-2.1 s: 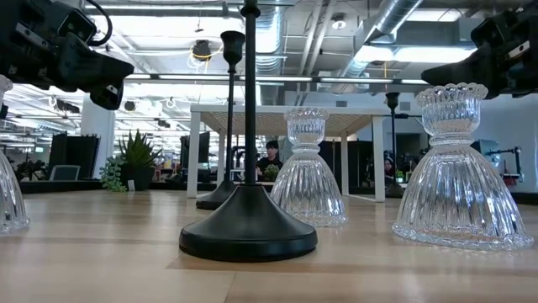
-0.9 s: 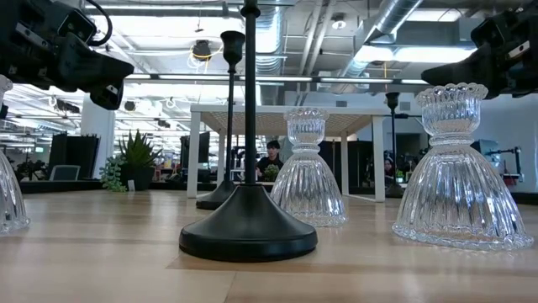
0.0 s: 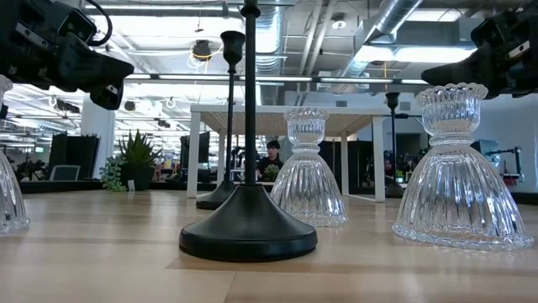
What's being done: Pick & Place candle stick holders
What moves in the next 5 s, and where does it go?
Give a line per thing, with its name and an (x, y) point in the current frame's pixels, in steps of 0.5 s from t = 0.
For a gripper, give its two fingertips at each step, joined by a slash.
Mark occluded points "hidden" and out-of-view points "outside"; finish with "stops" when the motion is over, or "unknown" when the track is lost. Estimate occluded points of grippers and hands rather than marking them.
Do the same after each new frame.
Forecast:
robot's left gripper: (131, 74)/(131, 74) (131, 74)/(131, 74) (131, 74)/(131, 74) (131, 74)/(131, 74) (131, 74)/(131, 74) (132, 70)/(132, 70) (142, 77)/(142, 77) (157, 70)/(157, 70) (157, 60)/(157, 60) (154, 53)/(154, 53) (155, 51)/(154, 51)
robot's right gripper: (422, 77)/(422, 77) (422, 77)/(422, 77) (422, 77)/(422, 77) (422, 77)/(422, 77) (422, 77)/(422, 77) (415, 82)/(415, 82) (416, 83)/(416, 83) (419, 78)/(419, 78) (414, 84)/(414, 84) (407, 86)/(407, 86) (407, 91)/(407, 91)

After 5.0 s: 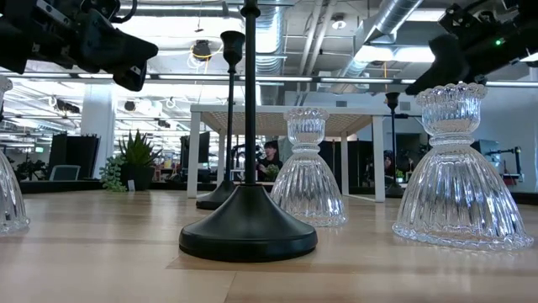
black metal candlestick holder: (393, 146) (393, 146) (393, 146) (393, 146) (393, 146) (394, 146) (397, 144) (398, 131) (401, 92) (393, 55) (364, 32)
robot's left gripper: (155, 51)/(154, 51) (155, 52)/(154, 51) (155, 52)/(154, 52) (154, 52)/(154, 52) (154, 52)/(154, 52) (154, 52)/(154, 52) (155, 52)/(154, 52) (155, 52)/(154, 52) (161, 58)/(161, 58) (189, 30)/(189, 30) (239, 18)/(239, 18)
robot's right gripper: (407, 91)/(407, 91) (409, 109)/(410, 108) (402, 123)/(413, 122) (396, 145)/(405, 142) (395, 156)/(404, 153) (385, 156)/(395, 154) (393, 165)/(393, 165) (394, 154)/(395, 154) (399, 118)/(399, 118) (390, 70)/(390, 70) (353, 61)/(353, 61)

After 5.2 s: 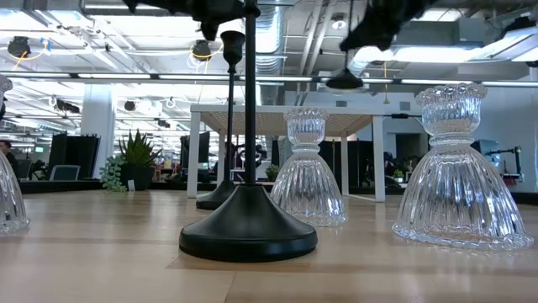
black metal candlestick holder: (349, 26) (310, 30) (298, 26) (296, 25) (295, 24) (295, 23) (289, 22) (270, 20) (230, 26) (238, 45) (243, 55)
robot's left gripper: (249, 14)/(249, 13) (274, 8)/(274, 8) (278, 6)/(278, 2) (294, 2)/outside (303, 3)/outside outside outside (273, 6)/(273, 6) (235, 15)/(235, 14) (242, 33)/(243, 32) (248, 50)/(248, 49)
robot's right gripper: (338, 47)/(338, 47) (302, 52)/(302, 52) (290, 45)/(290, 45) (288, 41)/(288, 41) (288, 41)/(288, 42) (287, 40)/(287, 40) (293, 35)/(293, 38) (332, 25)/(332, 26) (358, 45)/(358, 45) (382, 71)/(382, 71) (383, 76)/(383, 76)

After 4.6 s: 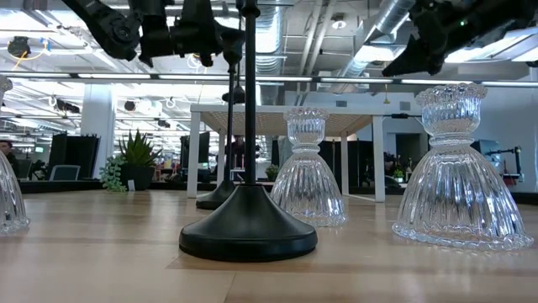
black metal candlestick holder: (240, 49) (243, 56) (247, 64) (250, 67) hidden hidden hidden hidden hidden hidden hidden
robot's left gripper: (244, 36)/(244, 36) (249, 50)/(249, 50) (250, 56)/(250, 55) (252, 63)/(252, 62) (252, 71)/(253, 69) (247, 65)/(251, 61) (221, 48)/(224, 42) (188, 19)/(186, 15) (179, 23)/(179, 23) (177, 45)/(177, 45) (170, 25)/(170, 25)
robot's right gripper: (382, 75)/(382, 75) (383, 76)/(383, 76) (383, 76)/(383, 76) (383, 76)/(383, 76) (383, 76)/(383, 76) (383, 77)/(383, 77) (383, 77)/(383, 77) (382, 75)/(382, 75) (382, 63)/(382, 63) (381, 57)/(381, 57) (381, 55)/(381, 55)

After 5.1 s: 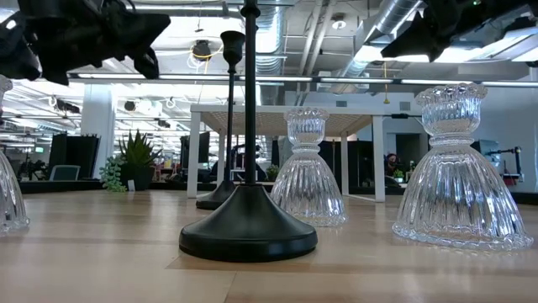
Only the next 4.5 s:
robot's left gripper: (171, 22)/(171, 22) (177, 31)/(177, 31) (180, 47)/(180, 47) (181, 76)/(181, 76) (182, 94)/(182, 94) (198, 124)/(193, 122) (215, 128)/(207, 125) (227, 136)/(220, 133) (236, 148)/(231, 147) (235, 146)/(233, 145)

